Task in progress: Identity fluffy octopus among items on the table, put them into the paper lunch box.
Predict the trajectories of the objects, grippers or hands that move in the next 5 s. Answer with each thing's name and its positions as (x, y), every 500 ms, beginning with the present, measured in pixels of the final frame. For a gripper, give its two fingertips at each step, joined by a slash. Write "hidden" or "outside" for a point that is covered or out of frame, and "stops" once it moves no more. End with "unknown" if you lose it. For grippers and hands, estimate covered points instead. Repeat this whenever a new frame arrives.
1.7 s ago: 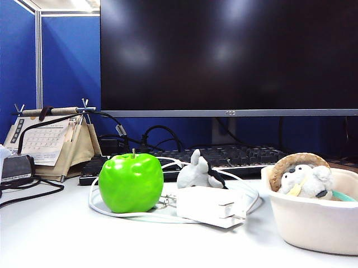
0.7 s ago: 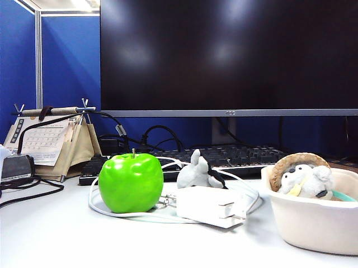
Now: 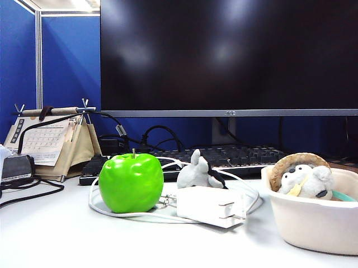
grey plush octopus keychain: (200, 175) (200, 175) (200, 175) (200, 175) (200, 175) (200, 175) (200, 175) (200, 175) (201, 176) (202, 177) (205, 166)
robot's left gripper: outside outside (117, 24)/(119, 22) (139, 41)/(140, 39) (143, 49)/(145, 47) (143, 50)/(144, 49) (146, 47)/(148, 45) stops
robot's right gripper: outside outside (264, 27)/(266, 29) (247, 36)/(249, 38) (216, 86)/(233, 102) (195, 120)/(216, 138) (190, 129)/(217, 148) (190, 158)/(219, 166) (186, 165)/(210, 172) (197, 168)/(201, 169) (198, 162)/(201, 163)

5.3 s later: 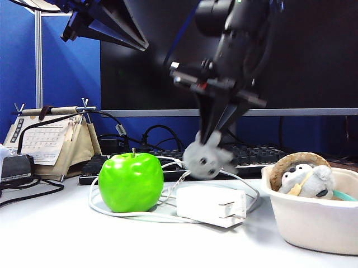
grey plush octopus keychain: (207, 157) (236, 120) (266, 65) (302, 40) (316, 61) (338, 110) (323, 158) (320, 179) (323, 180) stops
robot's left gripper: (145, 49)/(146, 47) (144, 51)/(145, 49) (143, 51)/(145, 50) (141, 54)/(143, 52) (139, 57)/(140, 56) (138, 57)/(140, 56) (138, 58)/(140, 56) (138, 58)/(140, 56) (138, 58)/(139, 56) (151, 35)/(153, 32) (153, 25)/(154, 22)
robot's right gripper: (202, 143)/(206, 144) (222, 99)/(225, 100) (254, 47)/(258, 49) (293, 21)/(297, 23) (307, 40)/(311, 42) (335, 94)/(340, 96) (315, 141)/(319, 141) (313, 164)/(317, 164) (318, 166)/(323, 166) stops

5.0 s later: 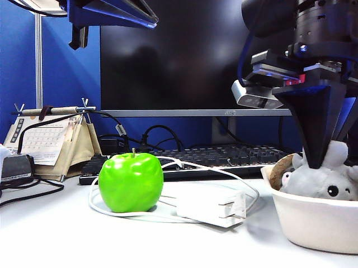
robot's left gripper: (153, 25)/(154, 22) (153, 26)/(154, 22) (153, 26)/(154, 22) (155, 24)/(156, 20) outside outside outside outside (49, 17)/(49, 17) (44, 60)/(44, 60) (41, 63)/(41, 63)
robot's right gripper: (318, 166)/(322, 166) (318, 166)/(322, 166) (308, 165)/(330, 167) (304, 131)/(325, 133) (290, 11)/(291, 12) outside outside outside (336, 51)/(337, 52) (345, 112)/(347, 112) (345, 112)/(347, 112)

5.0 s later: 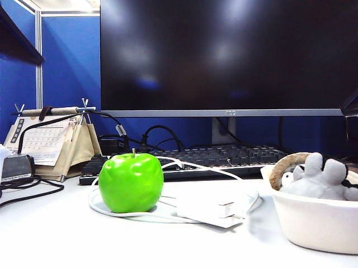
robot's left gripper: (40, 61)/(40, 61) outside outside outside outside outside outside outside stops
robot's right gripper: (345, 112)/(347, 112) (345, 112)/(347, 112) (345, 112)/(347, 112) (345, 112)/(347, 112) (345, 112)/(347, 112) (345, 112)/(347, 112) (345, 112)/(347, 112) (345, 112)/(347, 112) (351, 105)/(353, 106) outside outside

